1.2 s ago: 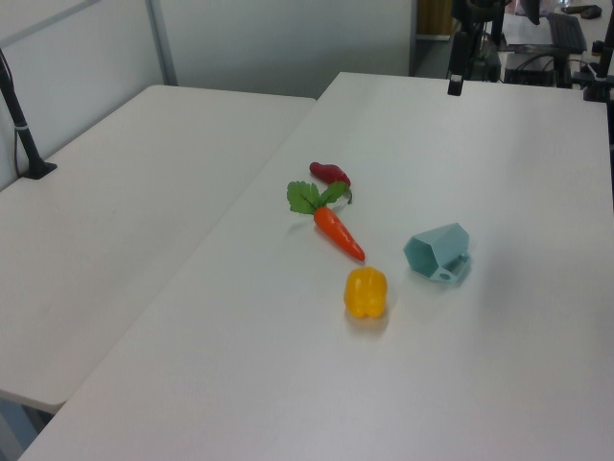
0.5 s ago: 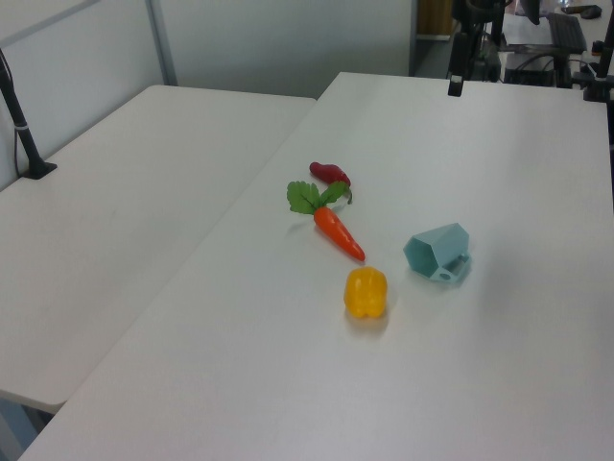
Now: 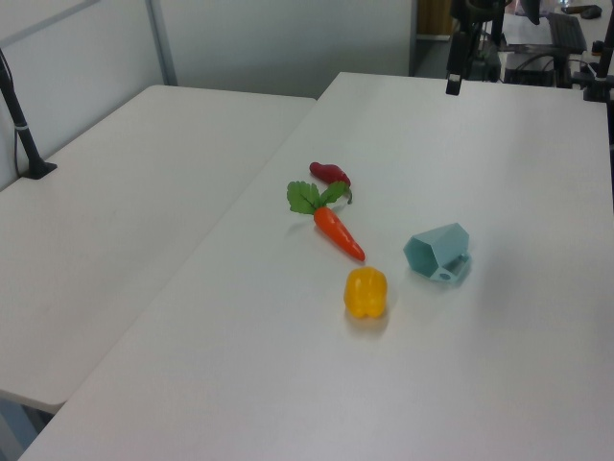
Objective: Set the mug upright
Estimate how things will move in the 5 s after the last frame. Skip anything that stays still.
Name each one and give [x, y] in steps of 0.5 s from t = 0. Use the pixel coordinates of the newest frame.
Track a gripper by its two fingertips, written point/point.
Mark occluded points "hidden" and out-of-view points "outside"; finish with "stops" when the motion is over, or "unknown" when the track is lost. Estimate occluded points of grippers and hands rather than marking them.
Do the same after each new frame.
gripper: [461, 80]/[451, 95] [464, 76]/[451, 94] [464, 90]/[444, 113] [455, 147]/[432, 178] [440, 192]/[414, 225] [433, 216]/[411, 251] [428, 225]/[406, 261] [429, 230]/[410, 266] [443, 225]/[426, 262] [446, 227]/[438, 246] [446, 222]/[441, 234]

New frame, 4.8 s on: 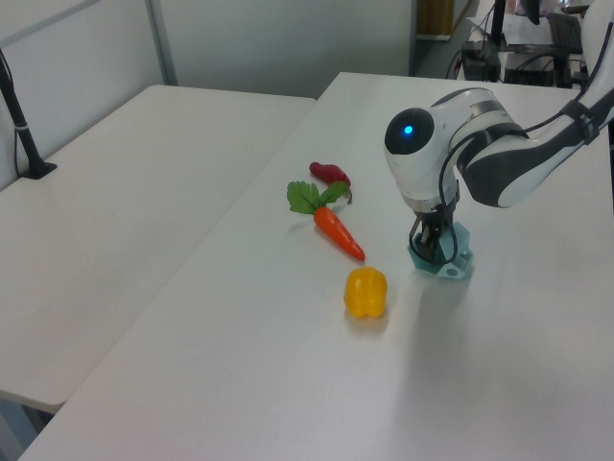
teal hexagonal mug: [441, 249] [439, 237] [441, 211] [439, 181] [447, 164] [461, 168] [462, 183] [461, 191] stops
gripper: [447, 225]/[440, 241] [444, 220]/[443, 223] [448, 202]/[447, 205] [439, 170]/[438, 173] [445, 157]/[444, 158] [456, 168]/[456, 169] [456, 178]/[456, 180] [452, 189]/[452, 191] [450, 174]/[453, 190] [455, 118]/[457, 131] [481, 62]/[475, 71]

